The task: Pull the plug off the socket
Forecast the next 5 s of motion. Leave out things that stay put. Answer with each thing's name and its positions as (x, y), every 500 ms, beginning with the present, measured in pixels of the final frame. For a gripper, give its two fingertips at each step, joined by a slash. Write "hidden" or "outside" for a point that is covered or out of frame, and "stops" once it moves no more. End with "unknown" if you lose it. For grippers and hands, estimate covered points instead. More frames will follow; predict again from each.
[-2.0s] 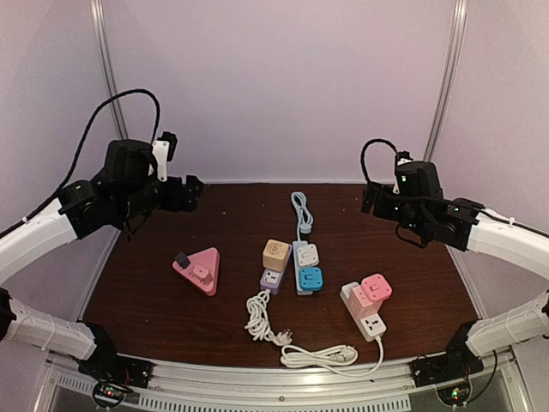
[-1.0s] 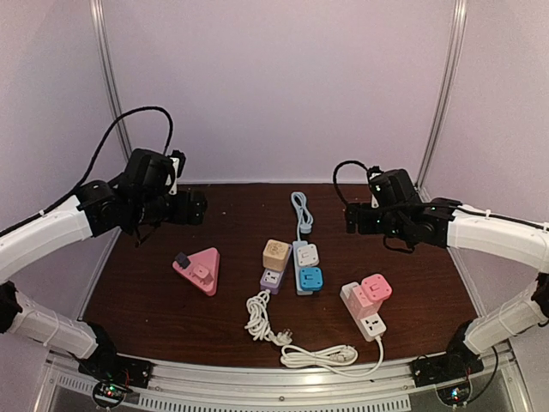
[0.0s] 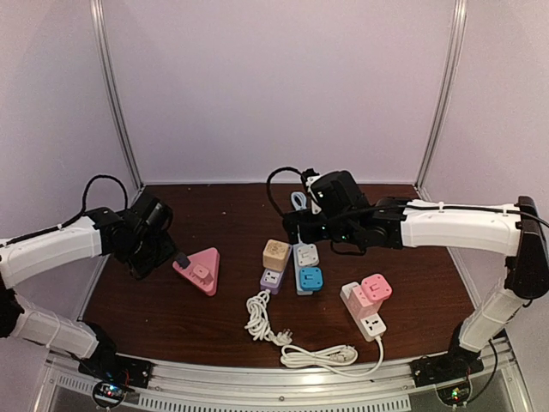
pink triangular socket: (199, 270) (200, 268) (201, 265) (202, 264) (202, 264) (204, 265) (207, 266) (210, 260) (212, 251) (212, 247) (212, 239)
small dark plug: (182, 260) (183, 258) (184, 255) (185, 253) (185, 253) (187, 255) (189, 256) (192, 252) (192, 243) (191, 240) (190, 231)
small pink plug: (202, 274) (202, 272) (201, 269) (201, 267) (201, 267) (200, 270) (201, 274) (202, 272) (203, 265) (203, 262) (203, 255)
robot's left gripper: (152, 265)/(172, 250) (168, 271)/(184, 256) (172, 265)/(188, 249) (171, 257)/(186, 244) (178, 258)/(192, 246) (184, 255)/(190, 249) (184, 264)/(189, 257) (188, 252)/(191, 244) (188, 246)/(191, 238) (188, 243)/(190, 235) (186, 233)/(189, 225)
robot's right gripper: (284, 224)/(319, 216) (271, 233)/(305, 224) (268, 232)/(302, 223) (264, 233)/(299, 224) (258, 234)/(293, 225) (245, 239)/(280, 231) (217, 249)/(247, 244) (213, 254)/(235, 253) (208, 246)/(227, 246) (215, 237)/(223, 237) (216, 227)/(225, 226)

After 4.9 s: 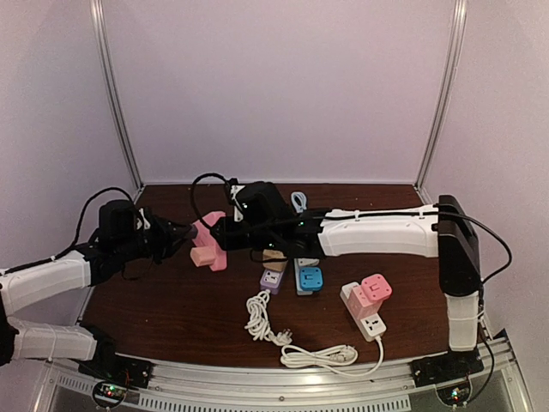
pink triangular socket: (212, 240) (212, 234) (253, 222) (265, 211) (278, 190) (284, 203) (284, 204) (286, 204) (285, 205) (277, 210) (268, 211)
small dark plug: (190, 232) (190, 223) (193, 219) (185, 210) (196, 202) (204, 210) (203, 215) (201, 216) (201, 218) (201, 218) hidden
small pink plug: (202, 256) (203, 249) (242, 235) (254, 224) (266, 205) (274, 218) (275, 220) (277, 220) (276, 221) (267, 225) (258, 227)
robot's left gripper: (187, 235)/(189, 227) (186, 227)/(189, 220) (187, 224)/(190, 217) (180, 214)/(184, 208) (192, 206)/(195, 201) (201, 213)/(204, 207) (200, 218)/(203, 213) (195, 221)/(203, 213) (186, 221)/(197, 211) (201, 222)/(212, 209) (230, 231)/(240, 218)
robot's right gripper: (216, 229)/(225, 228) (218, 222)/(227, 221) (253, 213)/(263, 213) (266, 201)/(276, 201) (278, 180)/(289, 180) (287, 194)/(297, 193) (287, 195)/(298, 194) (289, 195)/(300, 194) (288, 195)/(299, 195) (277, 201)/(288, 200) (265, 199)/(275, 198)

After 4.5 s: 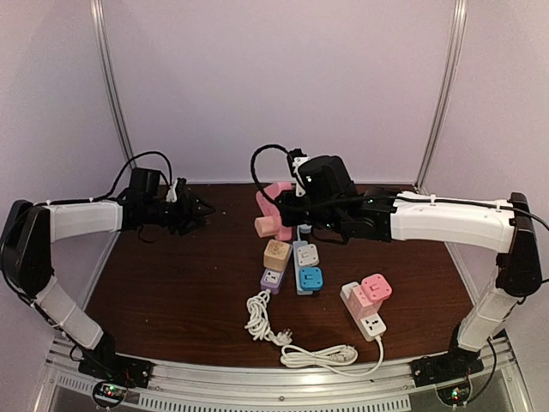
pink triangular socket: (276, 210) (267, 211) (258, 212) (254, 212) (256, 211) (264, 208) (281, 201) (292, 197) (295, 197) (299, 197) (311, 198)
small pink plug: (267, 226) (257, 228) (248, 229) (242, 230) (242, 230) (232, 231) (217, 231) (214, 231) stops
robot's left gripper: (204, 222)/(215, 210) (231, 232)/(241, 218) (243, 235)/(251, 224) (244, 232)/(250, 225) (245, 230)/(249, 224) (233, 233)/(237, 227) (206, 233)/(210, 227) (214, 233)/(218, 228) (216, 233)/(220, 228) (214, 237)/(221, 229) (201, 237)/(217, 225)
robot's right gripper: (277, 201)/(287, 200) (264, 199)/(274, 198) (256, 201)/(266, 199) (253, 204)/(264, 202) (256, 204)/(267, 202) (277, 196)/(288, 195) (282, 190)/(293, 189) (291, 188)/(302, 187) (294, 189)/(305, 188) (298, 188)/(309, 186) (309, 190)/(320, 189)

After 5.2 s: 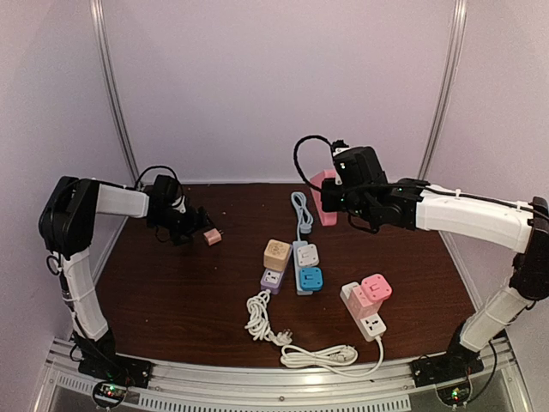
pink triangular socket: (325, 197) (354, 205) (382, 214) (387, 218) (385, 221) (380, 222) stops
beige cube adapter: (276, 255) (276, 255) (276, 255) (276, 255) (276, 255) (276, 255) (276, 255) (276, 255) (276, 255) (268, 252) (259, 244)
purple power strip: (276, 269) (276, 269) (276, 269) (276, 269) (276, 269) (276, 269) (276, 269) (276, 269) (276, 269) (268, 265) (262, 256)
robot's left gripper: (193, 239)/(214, 226) (190, 225)/(214, 215) (200, 233)/(226, 226) (199, 226)/(225, 220) (199, 229)/(227, 222) (200, 231)/(228, 225) (222, 228)/(252, 228) (258, 239)/(290, 251) (265, 246)/(291, 258) (265, 249)/(284, 258) (244, 237)/(264, 244)
robot's right gripper: (324, 188)/(335, 187) (360, 193)/(369, 192) (378, 203)/(386, 201) (382, 212)/(389, 210) (375, 216)/(386, 213) (361, 220)/(384, 216) (342, 207)/(370, 207) (342, 209)/(370, 211) (340, 209)/(368, 213) (333, 207)/(361, 212) (306, 213)/(331, 221)

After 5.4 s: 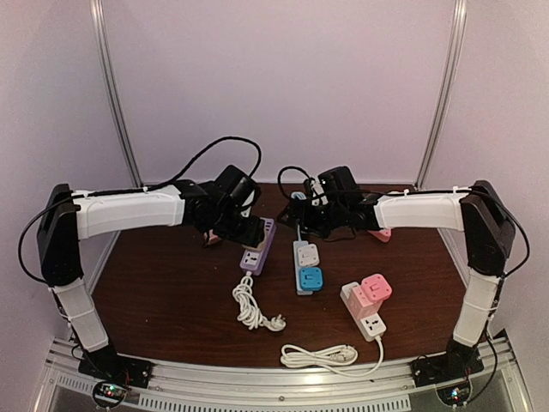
beige cube adapter: (254, 235) (256, 234) (256, 231) (258, 229) (257, 218) (222, 220) (180, 227) (181, 235) (180, 237) (173, 243) (172, 241)
purple power strip: (258, 246) (260, 244) (261, 242) (264, 240) (270, 244) (274, 247) (276, 247) (277, 245) (279, 245) (276, 243) (265, 236)
robot's left gripper: (242, 231)/(262, 237) (243, 230)/(263, 235) (244, 229)/(264, 233) (246, 229)/(266, 232) (241, 220)/(260, 223) (210, 223)/(227, 220) (172, 233)/(184, 222) (174, 241)/(185, 229) (170, 244)/(185, 230) (160, 247)/(181, 231) (151, 237)/(175, 223)
robot's right gripper: (279, 219)/(301, 227) (269, 221)/(285, 230) (269, 219)/(278, 226) (271, 220)/(276, 224) (274, 223)/(281, 227) (280, 229)/(286, 232) (280, 226)/(287, 230) (282, 222)/(288, 226) (282, 223)/(289, 227) (281, 222)/(288, 225) (267, 218)/(274, 220)

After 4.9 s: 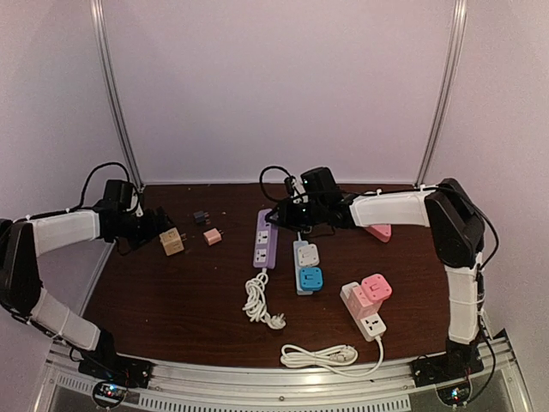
purple power strip: (266, 239) (257, 217) (257, 214) (259, 218) stops
robot's left gripper: (151, 239)/(175, 225) (162, 234)/(188, 225) (156, 241)/(181, 232) (160, 242)/(185, 233) (188, 244)/(214, 237) (214, 240)/(240, 233) (220, 242)/(246, 235) (223, 240)/(249, 232) (229, 240)/(254, 231) (248, 247)/(269, 234) (270, 248)/(288, 235)
robot's right gripper: (269, 218)/(276, 220) (262, 198)/(267, 201) (260, 194)/(273, 200) (268, 193)/(289, 200) (303, 208)/(324, 213) (314, 247)/(331, 251) (308, 251)/(323, 257) (306, 255)/(313, 259) stops

